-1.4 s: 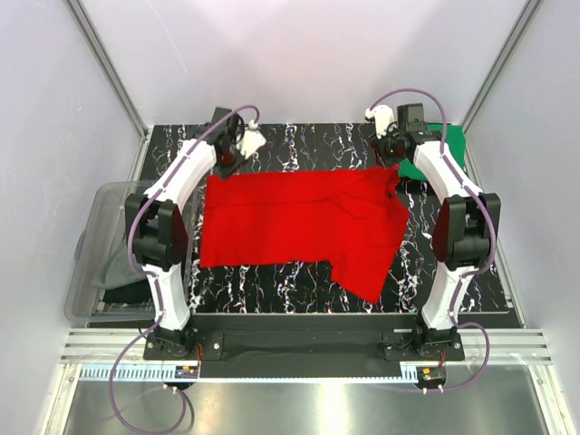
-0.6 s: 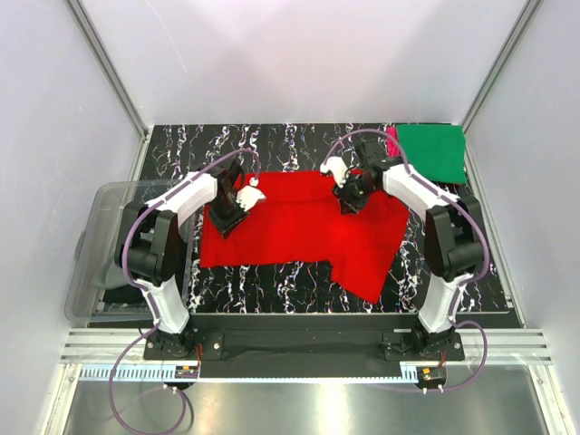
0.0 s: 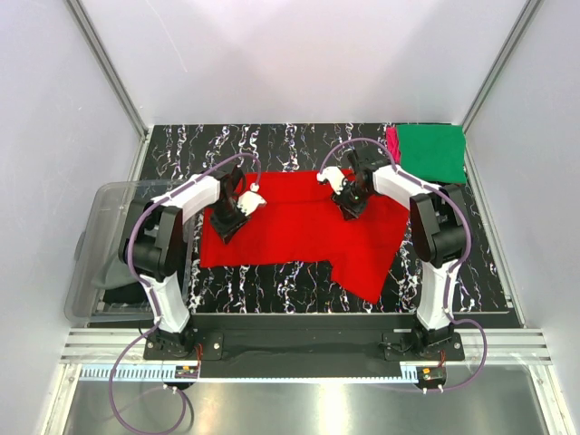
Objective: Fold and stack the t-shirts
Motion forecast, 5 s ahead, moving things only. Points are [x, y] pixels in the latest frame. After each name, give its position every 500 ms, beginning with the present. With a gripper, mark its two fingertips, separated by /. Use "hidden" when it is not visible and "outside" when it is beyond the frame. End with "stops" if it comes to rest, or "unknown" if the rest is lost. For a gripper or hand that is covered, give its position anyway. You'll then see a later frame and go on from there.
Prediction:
right gripper: [344, 219]/[353, 219] [349, 212]/[356, 213] [354, 204]/[360, 206] [356, 200]/[362, 203] [356, 201]/[361, 203] [351, 204]/[359, 206] [350, 204]/[358, 206] [351, 202]/[359, 205] [352, 201]/[359, 203] [356, 196]/[363, 198] [348, 205]/[356, 206]

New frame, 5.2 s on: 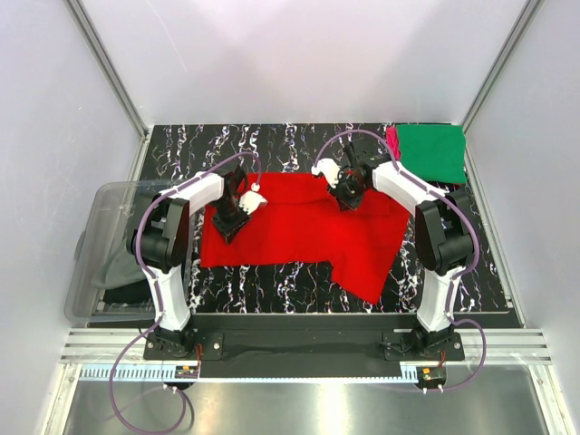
red t-shirt: [310, 226] [310, 227] [311, 227] [311, 227] [304, 225] [301, 220] stops
left gripper: [224, 240]/[227, 245] [227, 221]/[231, 226] [229, 197]/[235, 201] [224, 194]/[228, 199] [214, 192]/[219, 196] [211, 189]/[215, 193] [219, 171]/[226, 176] [228, 175]/[238, 180] [222, 220]/[233, 230] [220, 231]/[232, 241] [219, 217]/[232, 226]
right gripper: [343, 210]/[352, 210] [337, 202]/[347, 201] [335, 185]/[346, 184] [364, 185]/[371, 183] [371, 184]/[378, 182] [369, 179]/[375, 177] [372, 162]/[381, 163] [374, 165]/[384, 168] [377, 214]/[387, 210] [385, 221]/[395, 218] [385, 229]/[394, 229]

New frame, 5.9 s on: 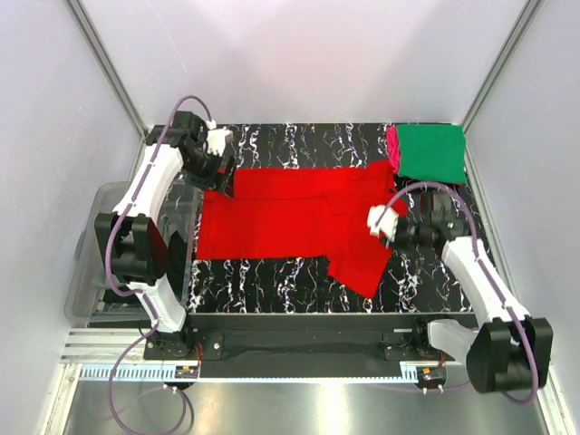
left gripper: [217, 189]/[232, 198] [212, 203]/[225, 213] [206, 212]/[217, 222] [204, 216]/[214, 227] [206, 217]/[215, 228] [203, 230]/[209, 242] [201, 247]/[203, 259] [202, 249]/[202, 258] [200, 248]/[201, 254] [207, 253]/[208, 259] [210, 240]/[211, 246]
right gripper: [384, 243]/[391, 248] [384, 269]/[391, 275] [384, 283]/[391, 290] [382, 288]/[389, 295] [378, 287]/[385, 293] [379, 284]/[385, 290] [382, 283]/[388, 288] [382, 283]/[388, 288] [384, 282]/[389, 287] [390, 275]/[395, 281] [391, 243]/[396, 248]

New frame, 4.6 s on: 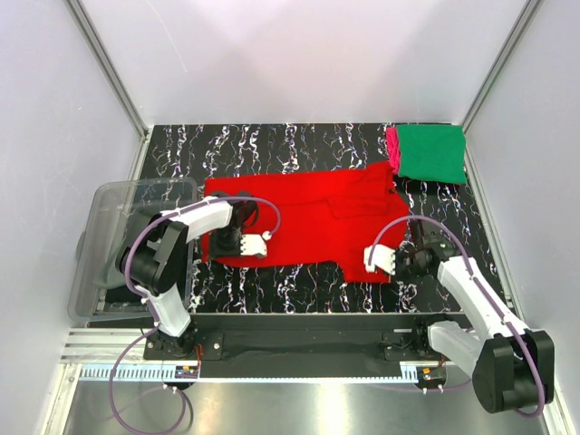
red t-shirt: [307, 223] [308, 215] [308, 206] [308, 202] stops
left gripper: [209, 255]/[210, 260] [210, 237]/[211, 242] [210, 219]/[212, 224] [209, 206]/[212, 211] [208, 197]/[211, 203] [207, 186]/[211, 192] [210, 216]/[215, 223] [211, 224]/[216, 231] [210, 225]/[215, 232] [209, 225]/[213, 233] [214, 217]/[220, 224]
right gripper: [391, 274]/[396, 279] [391, 235]/[396, 241] [391, 197]/[396, 202] [391, 175]/[397, 180] [391, 164]/[398, 170] [392, 160]/[400, 166] [396, 209]/[406, 210] [395, 223]/[406, 220] [404, 217]/[414, 218] [413, 208]/[423, 213] [399, 196]/[410, 197]

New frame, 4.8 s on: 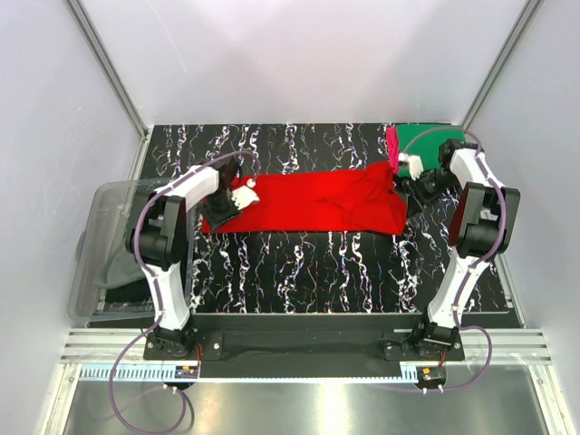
red t-shirt: [307, 200] [307, 200] [307, 200] [307, 200] [307, 200] [307, 200] [307, 200] [307, 201] [306, 208] [303, 219] [298, 217]
left gripper: [208, 225]/[212, 232] [219, 217]/[224, 223] [222, 221]/[227, 226] [223, 221]/[227, 227] [222, 221]/[227, 227] [217, 222]/[222, 228] [210, 225]/[213, 232] [209, 229]/[212, 235] [214, 243]/[215, 248] [225, 265]/[226, 271] [247, 272]/[247, 279]
right gripper: [411, 204]/[421, 208] [387, 198]/[398, 196] [368, 207]/[378, 203] [359, 206]/[367, 203] [349, 187]/[359, 184] [339, 169]/[351, 167] [345, 179]/[357, 178] [349, 185]/[362, 183] [358, 201]/[369, 198] [355, 204]/[363, 200] [340, 185]/[347, 182]

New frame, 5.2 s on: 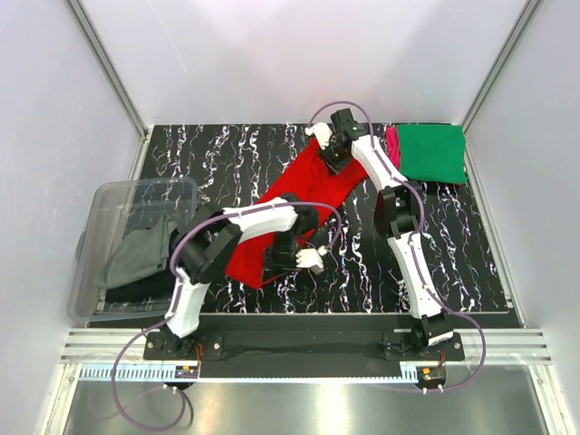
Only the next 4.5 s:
left gripper: [263, 275]/[263, 281] [288, 249]/[292, 262] [260, 265]/[261, 276] [266, 276]/[267, 286] [289, 274]/[291, 283] [296, 257]/[300, 268] [289, 274]/[291, 284] [291, 274]/[292, 284] [296, 262]/[299, 272] [275, 247]/[283, 256]
right gripper: [332, 174]/[338, 172] [322, 160]/[330, 162] [330, 168]/[338, 170] [324, 174]/[332, 173] [314, 163]/[322, 164] [315, 141]/[325, 144] [318, 161]/[327, 163] [316, 168]/[324, 169] [318, 165]/[327, 166] [330, 180]/[342, 182]

